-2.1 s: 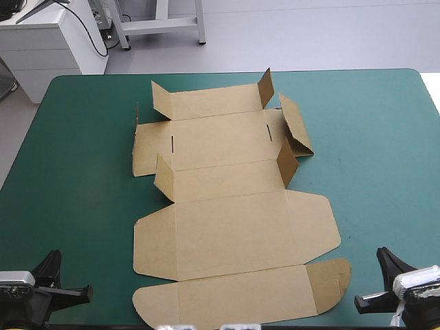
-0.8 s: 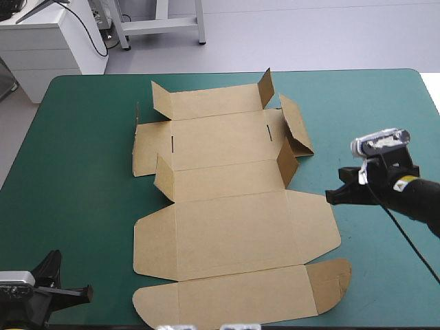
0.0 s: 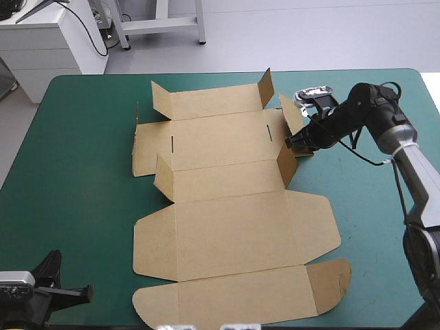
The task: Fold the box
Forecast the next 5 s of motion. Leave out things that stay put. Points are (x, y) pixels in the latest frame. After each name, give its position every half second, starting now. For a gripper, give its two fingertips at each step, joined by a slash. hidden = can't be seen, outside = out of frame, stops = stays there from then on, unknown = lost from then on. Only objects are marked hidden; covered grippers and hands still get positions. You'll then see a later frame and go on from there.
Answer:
brown cardboard box: (232, 205) (232, 205) (232, 205) (240, 207) (234, 208) (230, 217) stops
left gripper: (54, 251)/(58, 251) (54, 251)/(58, 251) (54, 251)/(58, 251) (54, 251)/(58, 251) (54, 251)/(58, 251) (54, 251)/(58, 251) (54, 250)/(58, 250) (51, 248)/(57, 248) (48, 234)/(53, 234) (48, 200)/(54, 201) (59, 172)/(65, 173)
right gripper: (292, 145)/(303, 139) (282, 161)/(297, 152) (278, 172)/(286, 168) (281, 163)/(285, 160) (257, 140)/(259, 136) (239, 147)/(239, 142) (238, 141)/(241, 126) (256, 127)/(264, 113) (290, 119)/(303, 111) (320, 139)/(332, 134) (344, 173)/(351, 169)

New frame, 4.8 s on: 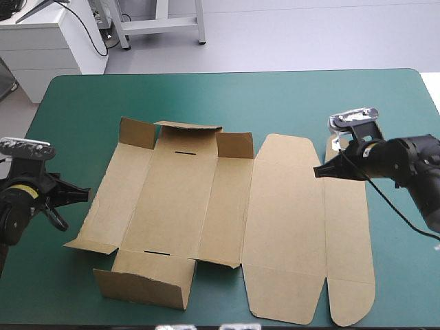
brown cardboard box: (230, 217) (230, 217) (230, 217) (231, 217) (234, 216) (237, 215) (236, 210) (233, 204) (237, 217) (241, 221) (244, 220)
left gripper: (52, 176)/(57, 177) (70, 173)/(75, 170) (84, 194)/(84, 175) (98, 197)/(91, 184) (110, 200)/(104, 190) (121, 203)/(117, 196) (128, 195)/(125, 190) (136, 168)/(133, 164) (168, 136)/(167, 132) (187, 124)/(186, 120) (198, 125)/(197, 121)
right gripper: (337, 157)/(345, 154) (354, 196)/(359, 193) (366, 229)/(370, 225) (368, 245)/(371, 240) stops

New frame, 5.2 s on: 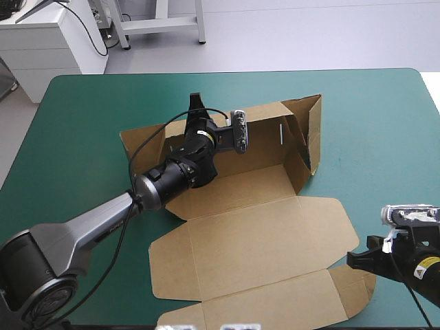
brown cardboard box: (245, 219) (255, 226) (256, 226) (257, 226) (258, 227) (256, 228) (255, 228) (254, 228) (254, 228) (256, 226) (264, 220)
left gripper: (201, 126)/(201, 121) (223, 133)/(224, 127) (225, 136)/(225, 129) (228, 136)/(228, 129) (231, 138)/(232, 131) (232, 138)/(233, 131) (232, 138)/(233, 131) (232, 138)/(233, 131) (232, 138)/(233, 131) (233, 140)/(234, 130) (240, 149)/(242, 129)
right gripper: (367, 241)/(371, 237) (371, 222)/(374, 218) (364, 133)/(368, 129) (355, 101)/(357, 98) (345, 127)/(348, 124) (339, 162)/(344, 155) (323, 182)/(340, 169) (311, 183)/(335, 169) (305, 178)/(328, 168) (315, 166)/(328, 162) (321, 155)/(328, 153)

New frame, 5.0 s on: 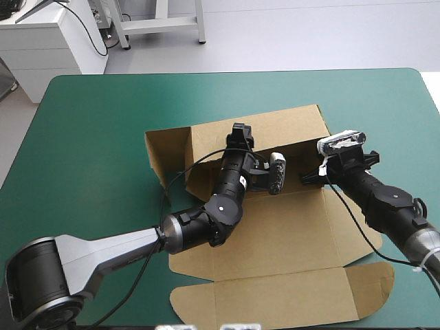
brown cardboard box: (265, 220) (266, 214) (266, 208) (265, 205) (262, 206) (259, 206) (256, 211) (264, 217) (272, 223) (273, 225) (277, 225)
left gripper: (240, 149)/(243, 129) (236, 163)/(238, 147) (231, 176)/(233, 165) (203, 174)/(205, 166) (158, 159)/(159, 152) (112, 144)/(114, 139) stops
right gripper: (321, 155)/(328, 153) (319, 148)/(326, 146) (318, 142)/(324, 140) (313, 140)/(320, 137) (307, 140)/(313, 137) (302, 140)/(307, 136) (306, 135)/(312, 133) (317, 143)/(323, 140) (323, 153)/(329, 151) (312, 151)/(321, 148) (301, 147)/(320, 140)

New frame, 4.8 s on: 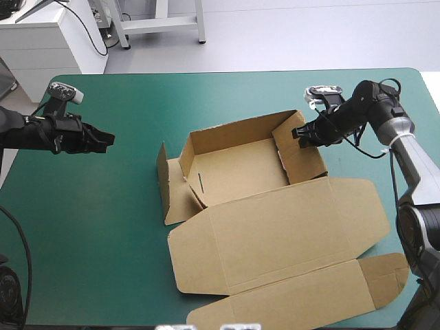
brown cardboard box: (277, 225) (277, 225) (276, 225) (276, 225) (279, 199) (263, 182) (266, 170) (270, 173) (274, 175) (274, 172) (277, 164)
left gripper: (113, 142)/(114, 137) (113, 142)/(114, 137) (112, 143)/(114, 137) (111, 144)/(112, 139) (110, 139)/(111, 134) (126, 135)/(127, 130) (168, 125)/(168, 120) (179, 125)/(179, 120) (188, 124)/(188, 118) (192, 116)/(188, 111) (207, 112)/(189, 113)
right gripper: (301, 145)/(319, 139) (299, 151)/(321, 144) (301, 157)/(320, 150) (308, 162)/(314, 159) (328, 132)/(334, 130) (322, 119)/(328, 117) (320, 107)/(326, 105) (322, 110)/(327, 108) (323, 113)/(329, 110) (322, 108)/(327, 106) (317, 94)/(323, 92)

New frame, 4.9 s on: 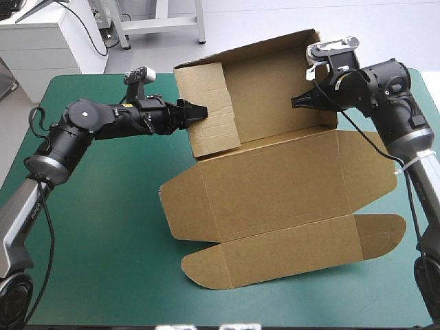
brown cardboard box: (277, 164) (278, 164) (280, 165) (279, 168) (270, 184) (261, 199) (254, 211) stops
left gripper: (207, 112)/(190, 113) (205, 113)/(186, 113) (204, 114)/(182, 114) (202, 117)/(179, 117) (200, 129)/(183, 129) (197, 141)/(187, 141) (195, 147)/(189, 147) (196, 131)/(186, 131) (197, 115)/(183, 114) (191, 111)/(176, 111) (160, 162)/(156, 162)
right gripper: (318, 95)/(323, 93) (315, 92)/(321, 90) (313, 90)/(319, 88) (311, 93)/(316, 90) (307, 114)/(313, 112) (303, 135)/(309, 134) (300, 150)/(307, 148) (297, 136)/(311, 135) (293, 123)/(314, 121) (291, 115)/(318, 113) (291, 132)/(317, 129)

